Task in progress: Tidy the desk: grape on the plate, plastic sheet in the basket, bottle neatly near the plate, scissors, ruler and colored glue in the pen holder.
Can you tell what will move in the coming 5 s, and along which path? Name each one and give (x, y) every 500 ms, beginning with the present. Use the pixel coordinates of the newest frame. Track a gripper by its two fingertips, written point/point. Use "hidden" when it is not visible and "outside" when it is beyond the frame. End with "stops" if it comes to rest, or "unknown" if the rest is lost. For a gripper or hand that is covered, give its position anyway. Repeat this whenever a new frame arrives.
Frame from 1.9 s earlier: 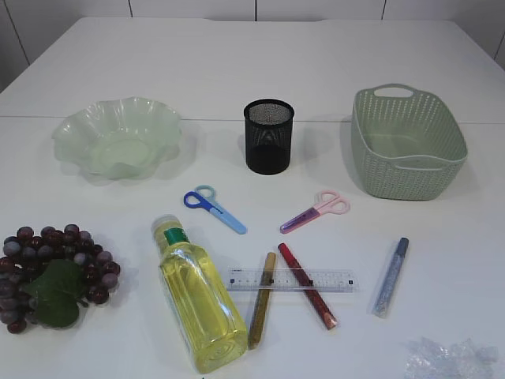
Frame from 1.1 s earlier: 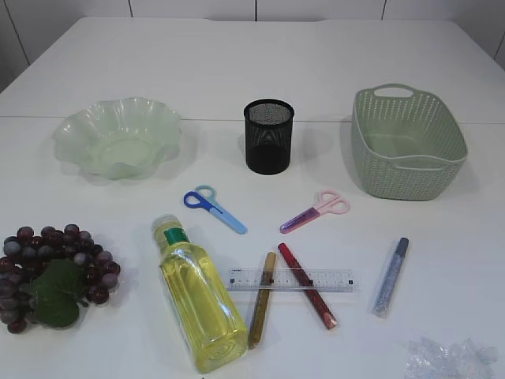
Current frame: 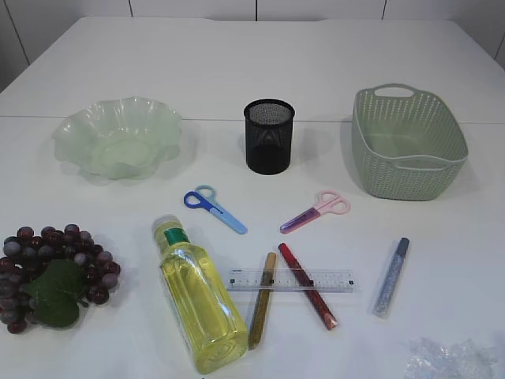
bunch of purple grapes: (55, 276) (55, 276) (55, 276) (55, 276) (56, 276) (58, 278) (59, 280) (59, 275) (48, 228) (53, 167) (67, 100)
robot's left gripper: outside outside outside/(4, 193) outside/(25, 221) outside/(42, 241) (13, 259)/(54, 270) (21, 271)/(55, 279) (29, 273)/(45, 277) (16, 222)/(33, 225) outside/(18, 160) (23, 68)/(42, 68)

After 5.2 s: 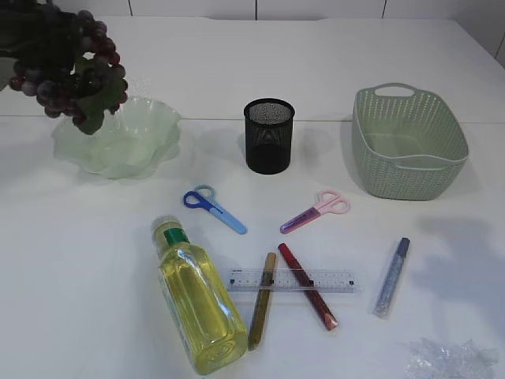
bunch of purple grapes: (73, 73) (96, 96) (119, 120) (129, 130) stops
crumpled clear plastic sheet: (451, 362) (451, 362) (451, 362) (451, 362) (451, 362) (451, 362) (451, 362) (451, 362) (454, 366) (458, 371) (457, 373)
robot's left gripper: (49, 61)/(66, 61) (89, 86)/(105, 86) (87, 104)/(121, 104) (70, 83)/(107, 83) (21, 103)/(47, 106) outside/(22, 158) outside outside outside stops
robot's right gripper: outside outside outside outside outside outside outside (483, 343)/outside (467, 361)/outside (464, 372)/(499, 371) (476, 369)/(484, 368)

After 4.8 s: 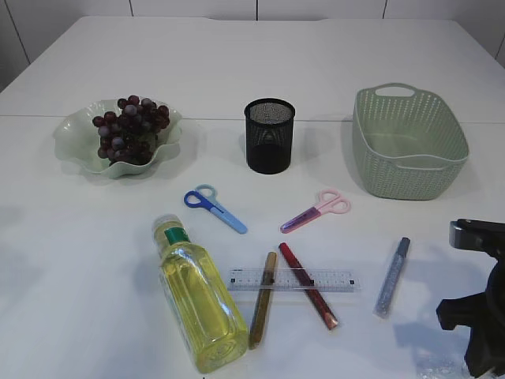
crumpled clear plastic sheet: (458, 373) (454, 367) (444, 273) (434, 173) (415, 114) (416, 153) (410, 150) stops
robot's left gripper: outside outside outside outside outside outside outside outside outside/(11, 203) (91, 221)/(123, 215) (200, 256)/(230, 242)
robot's right gripper: (473, 370)/(488, 370) (479, 367)/(480, 367) (474, 317)/(475, 317) (467, 143)/(468, 143) (431, 98)/(432, 97) (406, 102)/(444, 100) (415, 118)/(457, 113) (413, 165)/(458, 157) (438, 198)/(487, 189) (442, 189)/(492, 180) (441, 187)/(490, 178)

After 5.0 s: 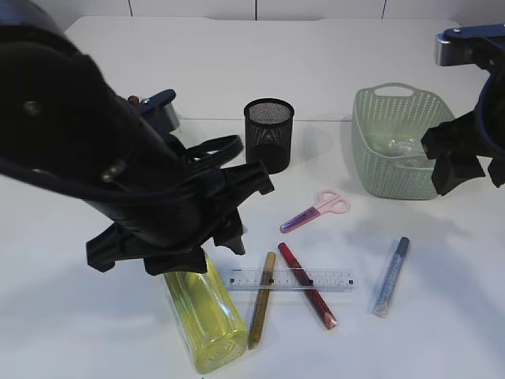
bottle of yellow tea: (199, 298) (199, 298) (199, 298) (199, 298) (199, 298) (199, 298) (199, 298) (197, 299) (196, 299) (195, 295) (180, 283)
robot's left gripper: (204, 257)/(233, 242) (185, 260)/(214, 242) (176, 288)/(227, 256) (156, 286)/(208, 259) (170, 306)/(220, 278) (171, 302)/(221, 275) (169, 301)/(217, 274) (170, 312)/(217, 286) (178, 309)/(215, 288) (172, 297)/(204, 283) (158, 277)/(190, 270)
robot's right gripper: (441, 187)/(490, 178) (443, 190)/(493, 181) (443, 190)/(493, 181) (443, 190)/(492, 181) (442, 190)/(492, 180) (442, 189)/(492, 180) (440, 186)/(489, 177) (439, 185)/(488, 176) (439, 184)/(488, 175) (433, 177)/(482, 168) (431, 173)/(479, 165)

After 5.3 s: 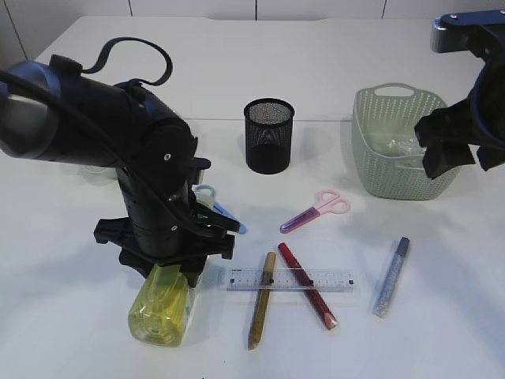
bottle of yellow tea: (172, 276) (162, 269) (160, 266) (160, 266) (160, 266) (161, 267) (163, 269) (157, 263) (141, 249) (126, 235) (100, 209)
robot's left gripper: (154, 273)/(185, 275) (148, 240)/(162, 246) (137, 232)/(163, 246) (140, 221)/(181, 242) (138, 225)/(178, 243) (146, 239)/(190, 259) (146, 268)/(186, 289) (150, 273)/(178, 288) (149, 245)/(177, 261) (128, 231)/(157, 248) (70, 230)/(103, 245)

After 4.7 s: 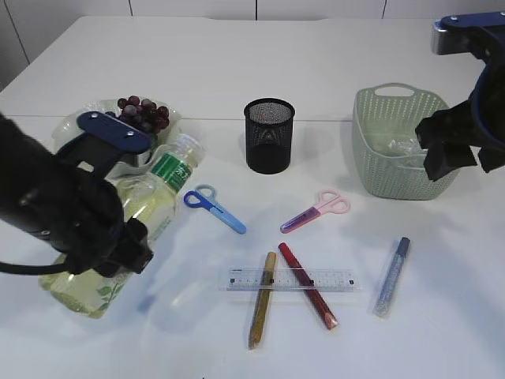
bottle of yellow tea: (120, 230) (88, 198) (84, 169) (99, 147) (110, 178) (122, 186) (130, 182) (135, 179) (134, 181) stops
robot's left gripper: (111, 236)/(142, 253) (72, 209)/(105, 222) (82, 190)/(114, 199) (104, 160)/(134, 166) (106, 189)/(136, 194) (122, 196)/(149, 200) (132, 185)/(162, 190) (128, 180)/(164, 185) (120, 146)/(158, 151) (89, 72)/(132, 76) (12, 77)/(56, 74)
robot's right gripper: (432, 173)/(480, 164) (433, 174)/(481, 165) (435, 177)/(483, 168) (437, 178)/(485, 168) (444, 176)/(492, 164) stops

